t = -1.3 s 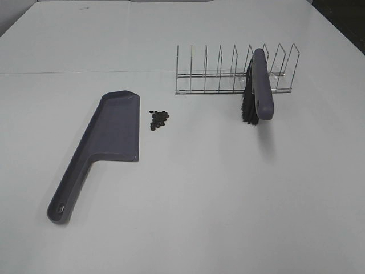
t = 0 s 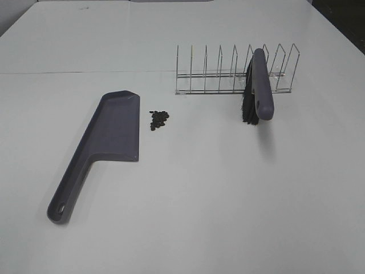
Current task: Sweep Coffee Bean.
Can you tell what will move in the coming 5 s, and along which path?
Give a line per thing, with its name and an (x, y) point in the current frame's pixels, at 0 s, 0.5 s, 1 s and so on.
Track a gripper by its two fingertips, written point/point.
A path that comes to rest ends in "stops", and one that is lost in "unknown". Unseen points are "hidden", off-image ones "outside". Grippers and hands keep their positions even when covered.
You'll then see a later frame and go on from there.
left gripper: outside outside outside outside outside (0, 130)/(23, 128) (12, 152)/(46, 150) (33, 176)/(77, 173) (44, 184)/(86, 182) (50, 187)/(85, 185) (53, 179)/(81, 179)

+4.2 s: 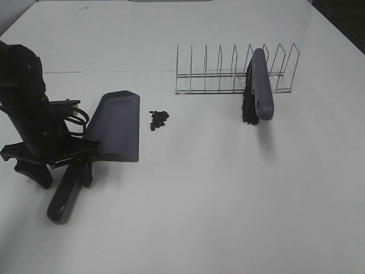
purple dustpan: (101, 146) (100, 145) (98, 137) (96, 131) (95, 132) (95, 132) (95, 132) (95, 132) (95, 131) stops
left gripper: (47, 188)/(88, 187) (51, 184)/(83, 183) (54, 175)/(79, 176) (56, 169)/(76, 170) (56, 170)/(76, 170) (56, 170)/(76, 171) (56, 170)/(76, 171) (55, 170)/(76, 171) (56, 168)/(76, 169) stops
right gripper: outside outside outside outside outside outside outside outside (259, 21)/(298, 19) (249, 66)/(281, 64) (243, 75)/(272, 74)

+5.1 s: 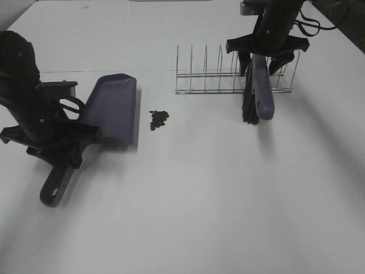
purple dustpan: (96, 130) (96, 130) (95, 130) (95, 130) (92, 135) (102, 146) (107, 151) (107, 151) (107, 150) (110, 143) (116, 136)
purple brush with black bristles: (258, 88) (265, 71) (271, 53) (271, 34) (257, 44) (242, 80) (217, 120) (195, 132) (153, 146) (150, 139) (154, 128)
pile of coffee beans: (159, 119) (159, 119) (159, 119) (159, 119) (159, 119) (159, 119) (159, 119) (159, 119) hidden (119, 123) (124, 119)
left gripper: (56, 167)/(77, 168) (56, 167)/(77, 168) (56, 167)/(77, 168) (56, 167)/(77, 168) (54, 172)/(75, 173) (63, 183)/(85, 185) (68, 188)/(90, 191) (68, 188)/(90, 191) (68, 188)/(90, 190) (71, 181)/(93, 183) (78, 171)/(100, 173)
right gripper: (242, 76)/(271, 75) (249, 60)/(274, 58) (256, 44)/(277, 41) (255, 24)/(274, 21) (233, 36)/(253, 31) (219, 75)/(238, 69) (196, 114)/(212, 108) (174, 125)/(190, 119) (132, 139)/(150, 134) (128, 132)/(147, 126) (133, 121)/(151, 115)

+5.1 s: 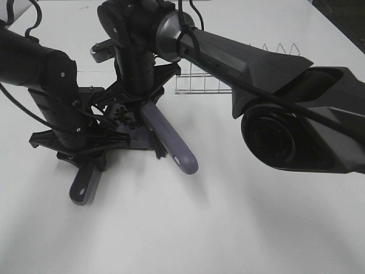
purple dustpan: (118, 134) (114, 143) (113, 145) (113, 146) stops
purple brush with black bristles: (157, 124) (173, 74) (207, 69) (236, 67) (281, 62) (309, 81) (296, 92) (289, 99) (288, 100) (278, 94) (270, 91)
pile of coffee beans: (127, 117) (122, 120) (121, 121) stops
left gripper: (81, 168)/(102, 171) (76, 179)/(97, 181) (75, 181)/(96, 184) (74, 183)/(95, 185) (72, 184)/(94, 187) stops
right gripper: (136, 118)/(153, 111) (147, 60)/(167, 53) (179, 58)/(199, 52) (209, 61)/(230, 55) (256, 55)/(279, 48) (288, 76)/(311, 71) (275, 87)/(295, 83) (268, 94)/(287, 89) (269, 95)/(286, 90) (261, 87)/(278, 83) (256, 85)/(279, 81)

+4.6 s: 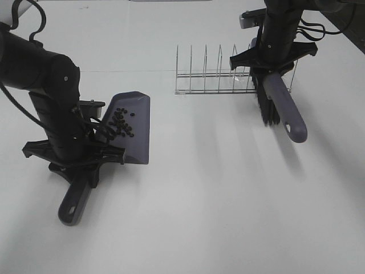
purple brush with black bristles: (275, 93) (268, 91) (261, 89) (256, 87) (268, 90) (270, 84) (270, 76) (272, 75) (270, 82) (264, 81) (264, 80)
right gripper: (259, 86)/(277, 82) (255, 85)/(280, 81) (251, 84)/(283, 80) (248, 84)/(285, 79) (256, 89)/(276, 85) (257, 83)/(275, 79) (257, 76)/(276, 72) (259, 75)/(278, 72) (259, 79)/(278, 76) (253, 75)/(282, 75) (259, 56)/(295, 52)

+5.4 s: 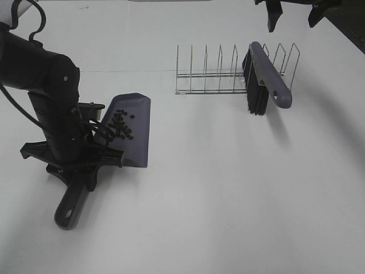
purple dustpan: (111, 151) (120, 150) (129, 150) stops
pile of coffee beans: (120, 124) (127, 124) (134, 124) stops
left gripper: (70, 187)/(92, 191) (80, 187)/(103, 190) (91, 188)/(113, 190) (53, 136)/(92, 140) outside outside outside outside outside outside outside

